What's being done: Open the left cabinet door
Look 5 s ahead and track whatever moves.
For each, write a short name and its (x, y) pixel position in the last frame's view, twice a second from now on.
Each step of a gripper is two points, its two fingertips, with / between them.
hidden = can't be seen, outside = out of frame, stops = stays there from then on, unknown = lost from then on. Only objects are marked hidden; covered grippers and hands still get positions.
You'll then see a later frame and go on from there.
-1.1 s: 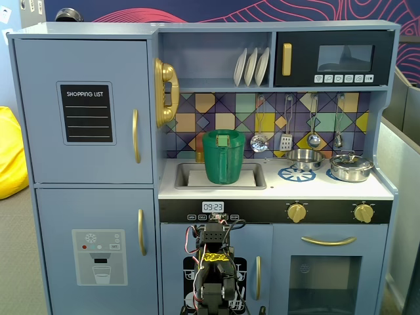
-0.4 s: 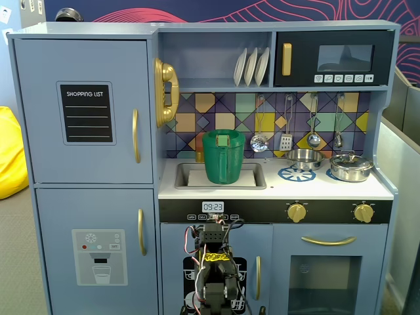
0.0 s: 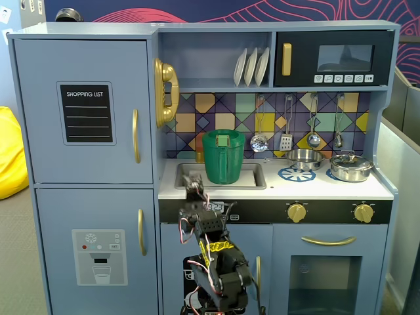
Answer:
blue cabinet door with shopping list: (87, 110) (87, 110) (87, 110) (87, 110) (86, 112) (82, 116) (76, 119) (70, 121) (65, 124) (60, 125) (60, 125)
gripper: (193, 224)/(192, 224) (165, 173)/(165, 173) (146, 149)/(141, 151) (140, 140)/(133, 142) (120, 144)/(114, 147) (121, 147)/(115, 151) (155, 146)/(150, 148) (148, 152)/(144, 153) (119, 161)/(117, 163) (199, 213)/(198, 213) (219, 273)/(219, 273)

